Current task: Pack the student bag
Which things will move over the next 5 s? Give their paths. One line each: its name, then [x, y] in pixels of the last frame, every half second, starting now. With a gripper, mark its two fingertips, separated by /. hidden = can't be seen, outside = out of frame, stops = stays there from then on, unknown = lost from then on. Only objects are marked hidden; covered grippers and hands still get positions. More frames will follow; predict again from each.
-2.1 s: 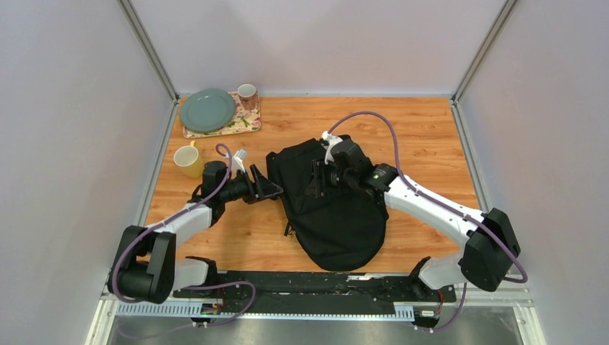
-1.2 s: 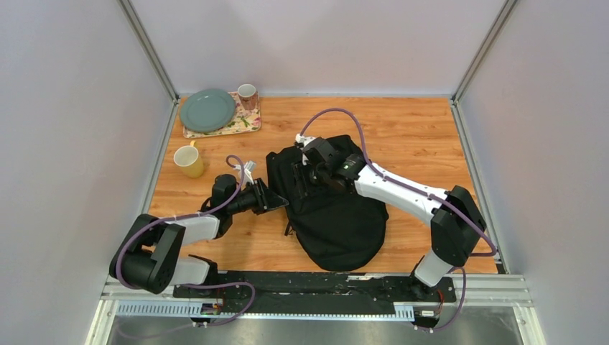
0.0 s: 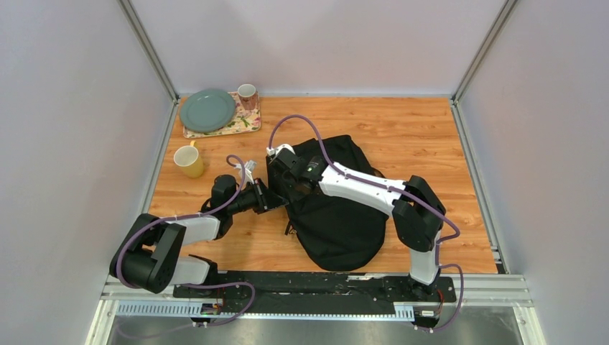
right gripper: [289, 200]/[284, 195] [290, 200]/[284, 195] [291, 200]/[285, 195] [295, 201]/[290, 197] [308, 197]/[304, 194] [330, 191]/[326, 189] [348, 188]/[344, 186] [358, 190]/[354, 188] [368, 184]/[363, 181] [367, 184]/[361, 179] [361, 183]/[354, 178]

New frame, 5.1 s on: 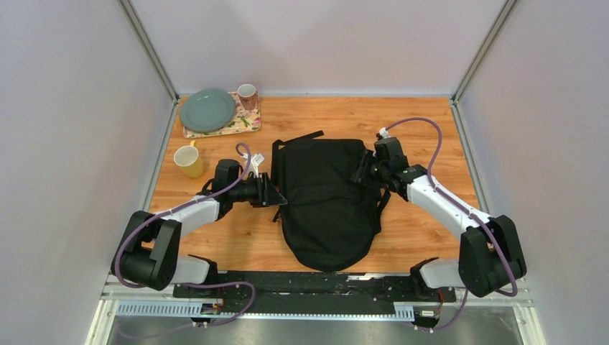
left gripper: [287, 203]/[283, 197] [287, 204]/[283, 200] [286, 205]/[284, 202] [285, 207]/[283, 204] [283, 210]/[280, 206] [290, 203]/[286, 198] [297, 199]/[291, 191] [285, 204]/[275, 181] [270, 193]/[255, 167] [259, 183]/[238, 160] [253, 176]/[229, 156]
right gripper: [359, 183]/[352, 178] [356, 185]/[350, 182] [357, 187]/[353, 184] [365, 191]/[360, 187] [375, 197]/[369, 192] [368, 202]/[362, 196] [359, 201]/[352, 196] [373, 193]/[364, 186] [385, 193]/[378, 169] [394, 182]/[382, 159] [395, 172]/[382, 158]

